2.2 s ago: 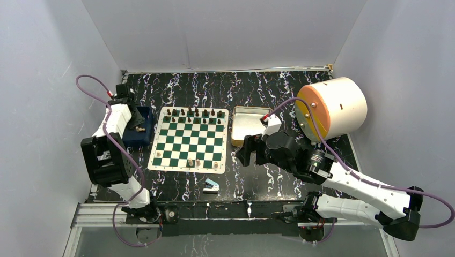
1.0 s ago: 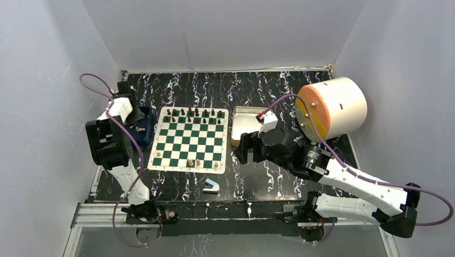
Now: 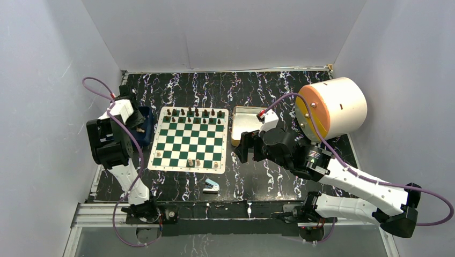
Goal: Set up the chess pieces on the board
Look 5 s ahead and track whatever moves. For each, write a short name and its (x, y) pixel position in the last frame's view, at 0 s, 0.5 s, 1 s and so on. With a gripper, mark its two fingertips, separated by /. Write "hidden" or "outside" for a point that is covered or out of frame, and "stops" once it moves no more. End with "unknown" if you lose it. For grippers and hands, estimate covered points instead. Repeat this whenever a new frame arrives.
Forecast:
light wooden pawn: (141, 130) (138, 126) (137, 122) (147, 120) hidden hidden (168, 152) stops
robot's left gripper: (136, 128)/(137, 127) (134, 124)/(135, 124) (133, 119)/(135, 118) (151, 119)/(153, 118) (166, 137)/(167, 137) (166, 147)/(167, 147) (166, 151)/(167, 150) (166, 151)/(167, 150) (165, 152)/(167, 151) (164, 152)/(168, 150) (156, 133)/(160, 132)

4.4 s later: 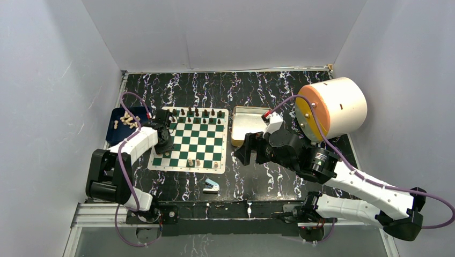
robot's left gripper: (164, 152)/(168, 151) (159, 135)/(164, 134) (137, 124)/(140, 122) (135, 119)/(138, 116) (132, 118)/(135, 115) (133, 119)/(137, 117) (135, 119)/(137, 117) (134, 116)/(136, 114) (142, 115)/(144, 114) (164, 117)/(166, 116) (172, 137)/(174, 136)
robot's right gripper: (235, 152)/(254, 148) (234, 154)/(253, 149) (229, 154)/(248, 149) (225, 153)/(244, 147) (224, 152)/(243, 146) (225, 151)/(244, 145) (225, 151)/(244, 145) (225, 151)/(243, 144) (228, 149)/(247, 143) (237, 150)/(256, 145) (240, 153)/(259, 148)

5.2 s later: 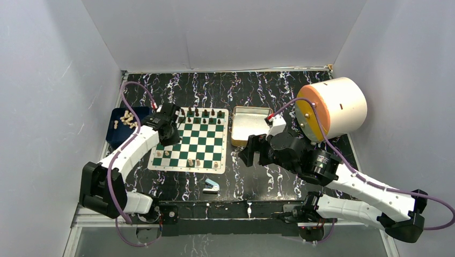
robot's left gripper: (173, 143)/(175, 142) (175, 151)/(177, 151) (175, 151)/(177, 151) (174, 155)/(176, 154) (174, 155)/(176, 154) (173, 154)/(176, 154) (173, 153)/(176, 152) (172, 153)/(175, 152) (172, 152)/(176, 151) (172, 149)/(177, 147) (167, 143)/(169, 142)

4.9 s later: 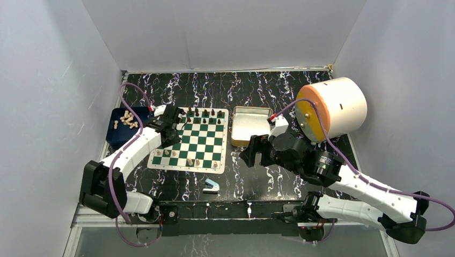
robot's left gripper: (169, 143)/(172, 142) (145, 148)/(145, 148) (150, 158)/(150, 158) (151, 161)/(151, 160) (150, 162)/(150, 162) (150, 165)/(150, 165) (138, 139)/(144, 132) (128, 116)/(139, 110) (118, 117)/(126, 113) (122, 118)/(126, 116) (120, 118)/(124, 116)
robot's right gripper: (240, 154)/(259, 150) (243, 153)/(262, 149) (243, 153)/(261, 150) (242, 154)/(261, 150) (243, 153)/(262, 150) (242, 154)/(261, 150) (241, 155)/(260, 151) (239, 154)/(258, 148) (233, 154)/(252, 147) (231, 153)/(250, 146) (229, 154)/(248, 146)

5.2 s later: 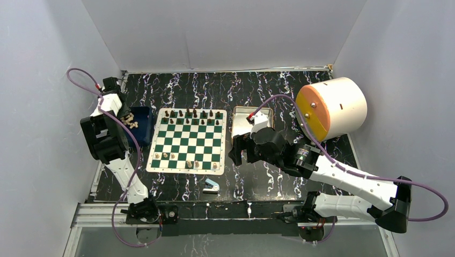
light wooden chess piece: (131, 116) (131, 116) (131, 116) (132, 117) (133, 119) (130, 112) (131, 111) (148, 114) (167, 117) (181, 121) (180, 126)
light wooden rook: (127, 120) (127, 120) (127, 120) (128, 121) (129, 121) (125, 117) (125, 116) (142, 119) (162, 121) (177, 125) (177, 128)
robot's left gripper: (119, 119)/(123, 118) (120, 120)/(124, 118) (122, 120)/(124, 119) (123, 120)/(125, 119) (125, 120)/(127, 119) (122, 114)/(124, 113) (124, 113)/(126, 112) (139, 112)/(141, 111) (161, 114)/(162, 114) (175, 123)/(177, 122) (179, 125)/(180, 125)
robot's right gripper: (229, 153)/(248, 146) (228, 154)/(247, 146) (228, 152)/(247, 145) (229, 152)/(248, 145) (229, 151)/(248, 144) (230, 150)/(249, 143) (232, 149)/(251, 142) (224, 150)/(243, 144) (214, 125)/(228, 127) (197, 115)/(204, 120) (188, 115)/(195, 121)

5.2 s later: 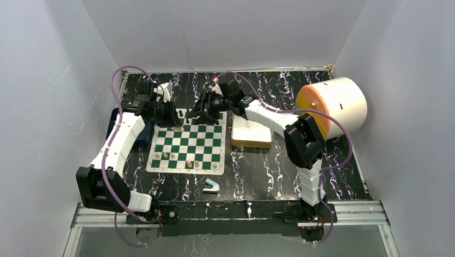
light wooden chess piece: (180, 128) (185, 135) (181, 139) (177, 143) (174, 147) stops
light wooden rook: (176, 128) (181, 129) hidden hidden (151, 155) (151, 160) stops
robot's left gripper: (180, 125)/(182, 125) (180, 126)/(182, 125) (177, 122)/(179, 122) (162, 135)/(164, 134) (151, 148)/(153, 147) (147, 159)/(149, 158) (150, 157)/(151, 156) stops
robot's right gripper: (188, 116)/(195, 122) (193, 124)/(201, 129) (198, 122)/(206, 123) (205, 131)/(214, 131) (209, 130)/(222, 129) (213, 129)/(226, 127) (214, 129)/(228, 128) stops

